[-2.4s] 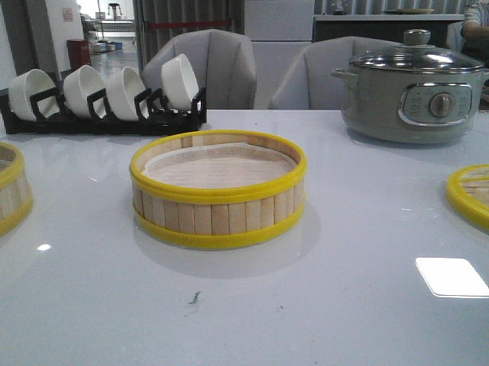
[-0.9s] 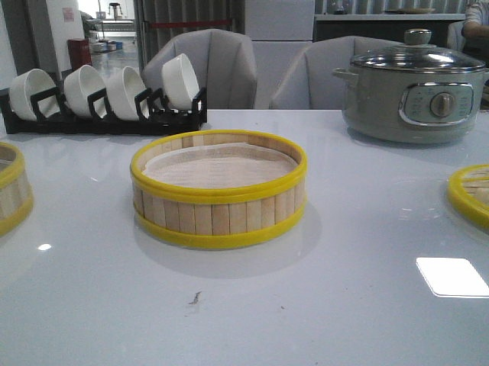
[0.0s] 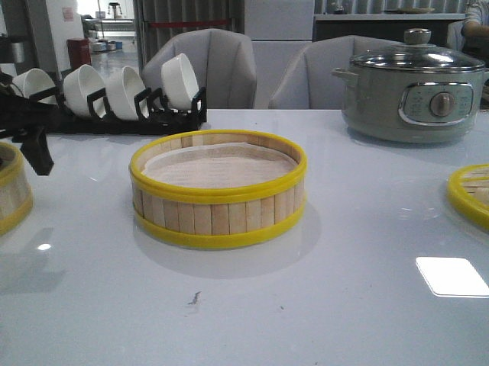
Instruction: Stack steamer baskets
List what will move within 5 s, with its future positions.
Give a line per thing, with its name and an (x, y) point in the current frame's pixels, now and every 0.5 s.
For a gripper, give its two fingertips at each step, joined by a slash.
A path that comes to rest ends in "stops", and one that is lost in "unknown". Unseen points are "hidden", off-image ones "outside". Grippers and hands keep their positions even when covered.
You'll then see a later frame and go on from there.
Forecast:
bamboo steamer basket with yellow rims: (11, 188) (17, 169) (23, 150) (149, 119) (210, 136) (216, 141) stops
left gripper: (0, 168)/(45, 173) (27, 150)/(57, 155) (55, 133)/(69, 136) (212, 99)/(225, 101) (284, 142)/(298, 146) (290, 143)/(305, 147) (284, 126)/(312, 132) (276, 108)/(321, 116) (287, 59)/(325, 62) outside outside

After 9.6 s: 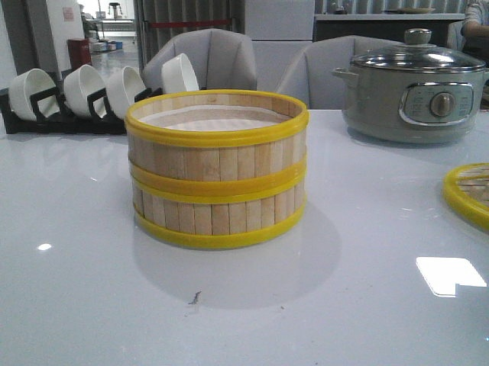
woven steamer lid with yellow rim: (471, 193) (470, 194) (464, 150) (421, 119) (321, 110) (221, 102) stops
right gripper: outside outside outside (423, 88)/(445, 88) (317, 80)/(338, 79) (210, 71)/(231, 69) (208, 73)/(229, 72) (203, 73)/(231, 71) (201, 61)/(235, 58) outside outside

